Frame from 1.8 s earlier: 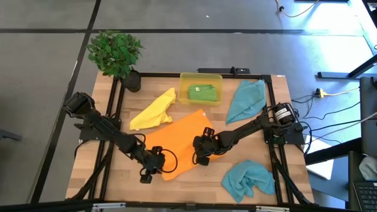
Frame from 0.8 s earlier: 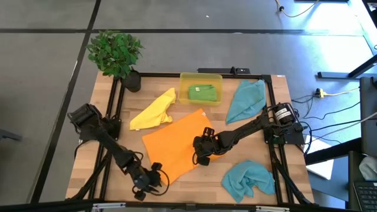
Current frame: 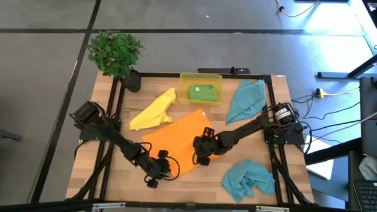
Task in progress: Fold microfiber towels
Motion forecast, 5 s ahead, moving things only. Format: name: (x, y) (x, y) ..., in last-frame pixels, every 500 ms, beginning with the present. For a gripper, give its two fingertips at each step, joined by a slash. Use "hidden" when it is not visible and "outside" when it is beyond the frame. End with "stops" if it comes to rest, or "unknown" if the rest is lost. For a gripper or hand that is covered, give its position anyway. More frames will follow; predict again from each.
robot's left gripper: (170, 172)/(169, 177) (173, 164)/(171, 169) (174, 161)/(173, 164) (170, 176)/(170, 176) (163, 185)/(163, 185) (161, 186)/(158, 191) (165, 171)/(163, 175) (155, 154)/(155, 159) (158, 145)/(159, 149) (160, 139)/(162, 142) (166, 133)/(167, 137)
robot's right gripper: (198, 148)/(199, 144) (198, 148)/(199, 144) (198, 148)/(199, 144) (198, 148)/(199, 144) (198, 153)/(199, 149) (197, 161)/(197, 156) (199, 142)/(199, 138) (200, 132)/(200, 131) (205, 117)/(205, 117) stops

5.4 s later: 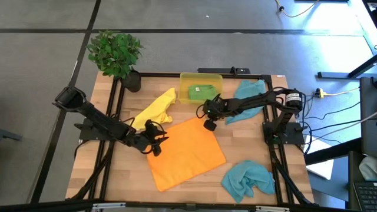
orange microfiber towel: (183, 151) (183, 151) (186, 149) (188, 150) (191, 150) stops
robot's left gripper: (167, 134)/(169, 138) (169, 131)/(171, 135) (174, 136)/(174, 141) (173, 140)/(173, 144) (172, 140)/(172, 144) (166, 157)/(165, 162) (161, 168)/(160, 173) (164, 178)/(162, 184) (167, 168)/(166, 175) (164, 170)/(163, 178) (160, 166)/(159, 173)
robot's right gripper: (210, 115)/(210, 115) (200, 118)/(200, 118) (205, 116)/(205, 116) (215, 121)/(215, 121) (220, 137)/(220, 137) (217, 141)/(217, 140) (220, 166)/(220, 161) (226, 176)/(225, 168) (226, 154)/(227, 148) (222, 132)/(222, 132) (222, 129)/(223, 129)

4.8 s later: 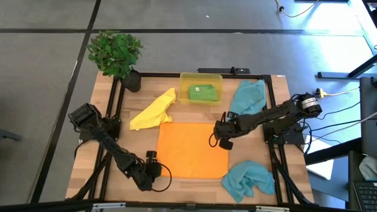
orange microfiber towel: (193, 151) (193, 151) (194, 152) (195, 155) (195, 156) (195, 156) (196, 155) (200, 150) (205, 144) stops
robot's left gripper: (160, 167)/(159, 175) (159, 167)/(157, 174) (157, 167)/(156, 174) (159, 163)/(158, 171) (162, 165)/(161, 172) (163, 163)/(162, 170) (163, 162)/(163, 170) (163, 162)/(163, 170) (164, 161)/(164, 169) (166, 163)/(166, 170) (168, 161)/(167, 169)
robot's right gripper: (224, 131)/(224, 131) (225, 128)/(225, 127) (233, 141)/(233, 141) (232, 157)/(232, 157) (207, 140)/(207, 140) (185, 133)/(185, 132) (179, 124)/(179, 124) (194, 111)/(194, 111) (206, 110)/(206, 110) (210, 131)/(210, 131) (204, 166)/(204, 166)

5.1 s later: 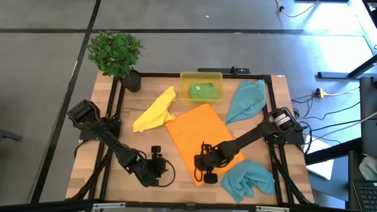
orange microfiber towel: (205, 144) (199, 141) (199, 141) (199, 141) (199, 141) (199, 141) (199, 141) (198, 143) (197, 146) (194, 148) (192, 150)
robot's left gripper: (168, 162)/(168, 170) (173, 168)/(171, 176) (181, 169)/(178, 174) (184, 169)/(181, 172) (180, 173)/(177, 175) (183, 170)/(179, 171) (185, 172)/(181, 173) (183, 178)/(183, 178) (177, 182)/(177, 182) (171, 182)/(171, 182) (165, 180)/(165, 180)
robot's right gripper: (202, 168)/(202, 167) (187, 159)/(187, 158) (189, 156)/(189, 155) (190, 155)/(190, 154) (191, 155)/(191, 154) (191, 155)/(191, 155) (191, 155)/(191, 155) (191, 155)/(191, 155) (198, 164)/(198, 161) (216, 178)/(215, 172) (221, 181)/(220, 176)

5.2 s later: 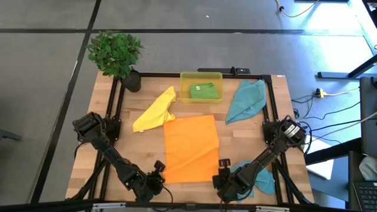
orange microfiber towel: (191, 150) (191, 150) (191, 152) (189, 159) (187, 161) (187, 154) (187, 149) stops
robot's left gripper: (165, 180)/(165, 180) (165, 180)/(165, 180) (165, 181)/(165, 181) (161, 189)/(161, 189) (159, 178)/(159, 178) (160, 160)/(160, 160) (162, 149)/(162, 149) (162, 139)/(162, 139) (164, 139)/(164, 139) (165, 130)/(165, 131) (165, 126)/(165, 130)
robot's right gripper: (221, 182)/(220, 176) (220, 182)/(219, 177) (220, 182)/(220, 181) (215, 198)/(215, 198) (208, 186)/(208, 186) (211, 166)/(211, 166) (213, 155)/(213, 155) (218, 141)/(218, 141) (214, 140)/(214, 140) (214, 137)/(214, 136) (216, 135)/(218, 131)

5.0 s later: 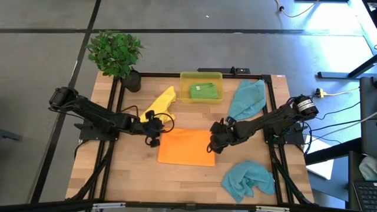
orange microfiber towel: (187, 147) (187, 147) (187, 146) (187, 146) (187, 145) (187, 141) (187, 138) (187, 138) (187, 139) (190, 138) (193, 136)
robot's left gripper: (165, 126)/(165, 130) (165, 121)/(165, 125) (166, 141)/(166, 145) (165, 143)/(165, 146) (167, 147)/(167, 151) (166, 146)/(165, 149) (163, 137)/(164, 141) (161, 128)/(162, 131) (160, 131)/(161, 134) (162, 147)/(162, 150) (163, 152)/(162, 155)
robot's right gripper: (216, 135)/(218, 131) (215, 134)/(217, 130) (211, 139)/(212, 135) (208, 168)/(208, 165) (216, 164)/(216, 160) (214, 145)/(215, 142) (218, 136)/(219, 134) (217, 142)/(219, 139) (213, 142)/(215, 140) (216, 133)/(217, 131) (216, 124)/(216, 121)

